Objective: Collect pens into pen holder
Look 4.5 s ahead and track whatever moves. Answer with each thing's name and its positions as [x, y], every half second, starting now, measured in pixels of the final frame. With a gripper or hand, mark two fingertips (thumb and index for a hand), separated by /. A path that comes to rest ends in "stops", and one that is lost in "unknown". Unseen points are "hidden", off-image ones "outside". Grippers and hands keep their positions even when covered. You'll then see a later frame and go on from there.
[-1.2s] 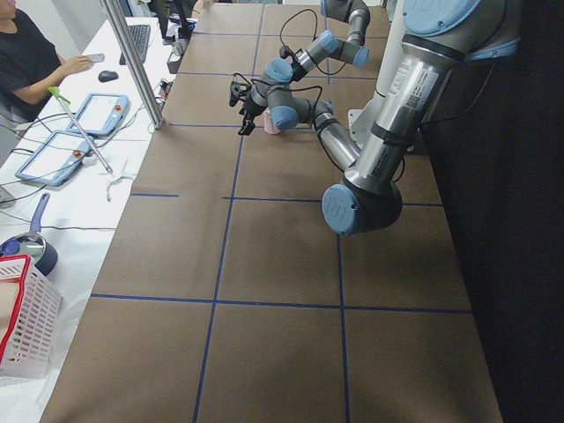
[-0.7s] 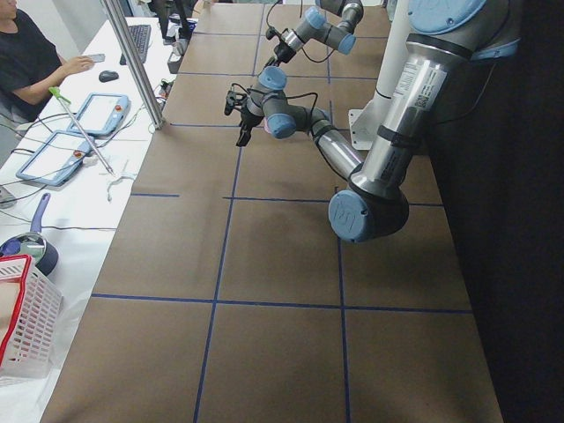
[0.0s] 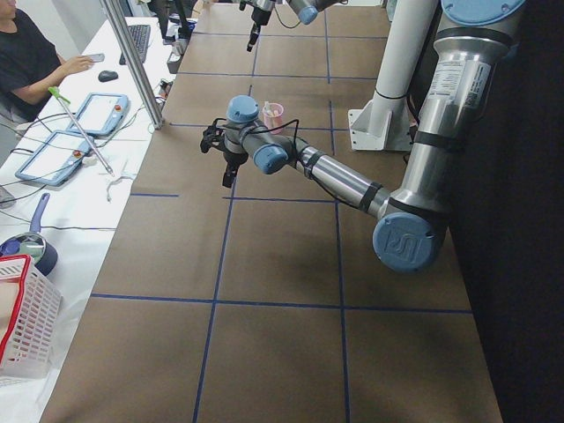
person's hand: [88, 56]/[94, 61] [87, 56]/[94, 60] [86, 56]/[93, 60] [86, 56]/[93, 60] [87, 56]/[93, 60] [87, 56]/[93, 60] [87, 56]/[93, 60] [78, 57]/[83, 58] [69, 58]/[73, 56] [60, 60]/[63, 55]
robot's left gripper: [228, 188]/[236, 169] [219, 222]/[232, 201] [226, 257]/[239, 230] [247, 300]/[257, 269] [252, 305]/[261, 274] [252, 302]/[261, 271] [259, 293]/[269, 262] [258, 295]/[268, 264] [256, 299]/[266, 269] [255, 301]/[266, 270]
robot's right gripper: [249, 52]/[249, 48] [259, 24]/[258, 20] [278, 11]/[278, 7] [284, 6]/[283, 1] stops

